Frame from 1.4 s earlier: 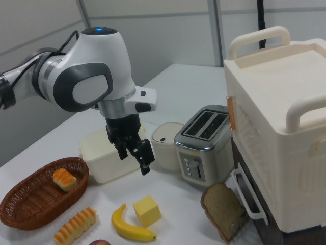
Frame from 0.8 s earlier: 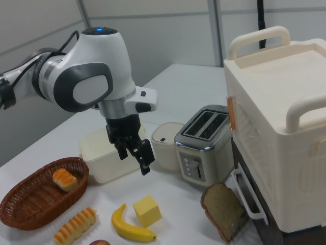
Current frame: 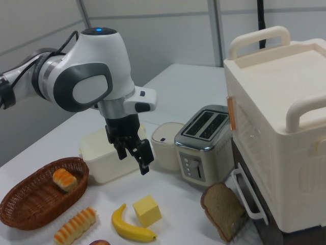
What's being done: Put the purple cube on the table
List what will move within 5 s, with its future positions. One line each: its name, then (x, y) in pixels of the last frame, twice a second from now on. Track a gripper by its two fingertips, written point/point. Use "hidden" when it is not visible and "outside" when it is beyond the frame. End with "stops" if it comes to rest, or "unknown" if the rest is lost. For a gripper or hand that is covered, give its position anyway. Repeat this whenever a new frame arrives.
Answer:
gripper: (145, 172)/(125, 159) (144, 172)/(124, 159) (144, 173)/(123, 160) (143, 174)/(123, 160) (142, 176)/(121, 162) (141, 176)/(121, 163) (140, 176)/(119, 163) (140, 182)/(120, 170) outside/(160, 229) outside outside

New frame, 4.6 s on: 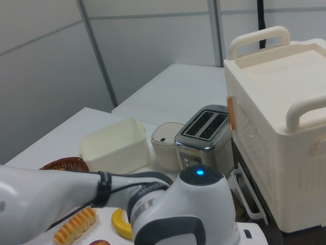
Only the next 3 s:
gripper: outside outside outside outside (181, 237)/(166, 229) (171, 204)/(152, 194) (148, 166)/(128, 156)

